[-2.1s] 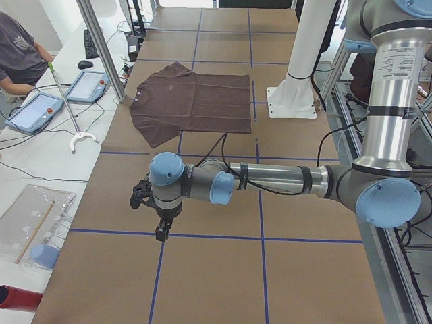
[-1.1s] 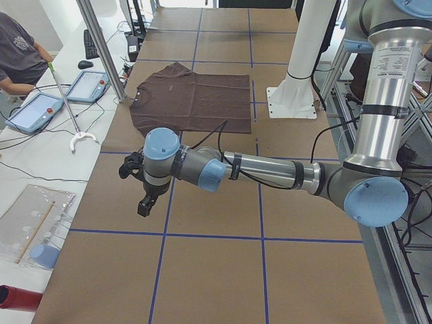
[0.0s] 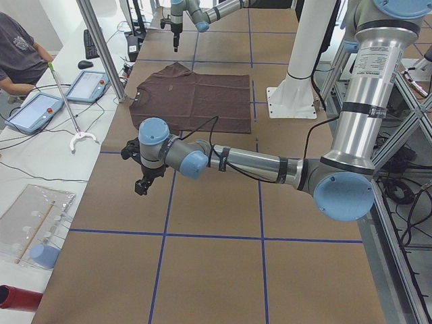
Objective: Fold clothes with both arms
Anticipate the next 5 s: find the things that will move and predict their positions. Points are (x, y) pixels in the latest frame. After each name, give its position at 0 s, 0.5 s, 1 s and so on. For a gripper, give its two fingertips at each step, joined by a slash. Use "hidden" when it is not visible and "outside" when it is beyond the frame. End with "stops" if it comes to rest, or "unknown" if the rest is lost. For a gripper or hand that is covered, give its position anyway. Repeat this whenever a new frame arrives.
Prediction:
robot's right gripper: (176, 53)/(178, 47) (176, 62)/(177, 55) (176, 65)/(177, 59) (176, 66)/(177, 60) (176, 65)/(177, 63) (176, 64)/(176, 64) (176, 65)/(176, 63) (176, 66)/(177, 60) (177, 67)/(178, 60) (177, 67)/(178, 62) (175, 65)/(175, 65)

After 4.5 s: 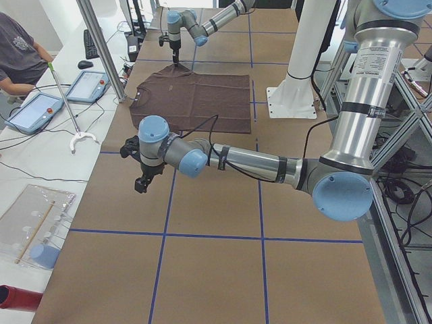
robot's left gripper: (144, 191)/(159, 174) (144, 191)/(159, 174) (144, 191)/(159, 175) (145, 191)/(159, 175) (144, 191)/(159, 174) (141, 188)/(156, 171) (144, 151)/(152, 135) (158, 139)/(161, 124) (156, 144)/(158, 131) (151, 148)/(153, 135) (150, 150)/(153, 137)
robot's right gripper: (177, 67)/(178, 62) (175, 65)/(175, 65) (169, 65)/(170, 65) (164, 72)/(164, 72) (165, 80)/(165, 79) (166, 80)/(166, 74) (176, 64)/(178, 57) (189, 52)/(191, 45) stops

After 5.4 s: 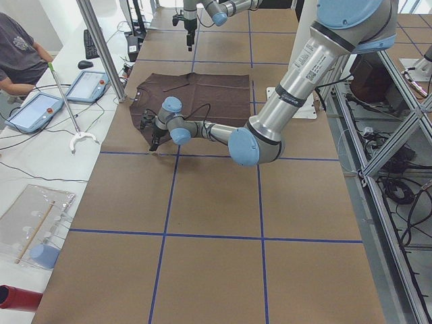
robot's left gripper: (151, 150)/(154, 137) (152, 149)/(154, 139) (152, 148)/(154, 141) (153, 141)/(153, 141) (153, 123)/(153, 123) (165, 105)/(165, 105) (169, 104)/(169, 104) (170, 103)/(170, 95) (184, 107)/(185, 94) (198, 110)/(200, 96) (200, 107)/(203, 93)
robot's right gripper: (191, 52)/(193, 45) (190, 52)/(193, 45) (190, 52)/(192, 45) (190, 52)/(192, 45) (190, 51)/(193, 45) (190, 51)/(193, 45) (190, 52)/(193, 45) (190, 52)/(193, 45) (200, 54)/(203, 48) (222, 64)/(224, 58) (240, 76)/(243, 70)

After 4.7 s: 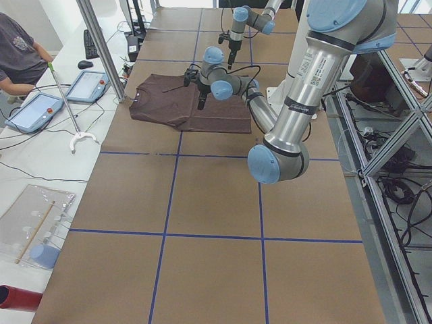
robot's left gripper: (199, 109)/(202, 95) (200, 106)/(203, 92) (200, 106)/(203, 92) (200, 106)/(203, 92) (199, 106)/(203, 92) (202, 109)/(204, 95) (227, 119)/(223, 105) (244, 131)/(238, 118) (253, 137)/(247, 125) stops
robot's right gripper: (230, 70)/(232, 64) (243, 78)/(246, 72) (244, 79)/(247, 73) (245, 80)/(247, 75) (246, 78)/(246, 77) (245, 77)/(245, 77) (242, 73)/(242, 73) (240, 71)/(241, 71) stops

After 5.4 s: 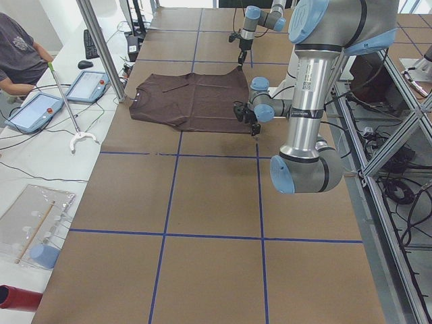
dark brown T-shirt: (193, 101) (193, 101) (193, 101) (193, 101) (195, 100) (198, 99) (204, 99) (210, 99) (205, 100) (199, 100) (193, 101)
robot's left gripper: (252, 135)/(246, 124) (251, 136)/(245, 125) (249, 134)/(246, 127) (248, 130)/(247, 128) (248, 126)/(248, 126) (255, 113)/(255, 113) (270, 102)/(270, 102) (264, 102)/(263, 101) (229, 103)/(229, 102) (203, 107)/(203, 107) (183, 114)/(183, 113)
robot's right gripper: (239, 70)/(240, 70) (239, 70)/(240, 70) (239, 70)/(239, 70) (239, 70)/(240, 70) (240, 69)/(240, 69) (247, 63)/(247, 63) (263, 57)/(264, 57) (250, 54)/(250, 54) (225, 52)/(225, 52) (204, 55)/(204, 55) (188, 58)/(189, 58)

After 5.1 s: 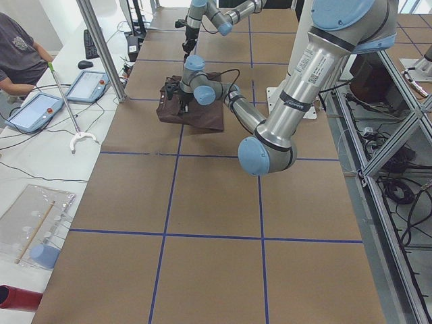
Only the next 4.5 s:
robot's left gripper: (181, 114)/(181, 114) (172, 119)/(172, 118) (168, 119)/(168, 119) (165, 116)/(165, 115) (164, 117)/(164, 117) (163, 117)/(163, 116) (163, 117)/(162, 113) (164, 118)/(162, 105) stops
robot's right gripper: (187, 58)/(187, 58) (182, 61)/(182, 61) (179, 62)/(180, 62) (177, 64)/(177, 63) (175, 64)/(175, 64) (174, 64)/(174, 64) (174, 65)/(175, 64) (178, 64)/(185, 60) (204, 70)/(210, 65) (210, 75)/(215, 70)

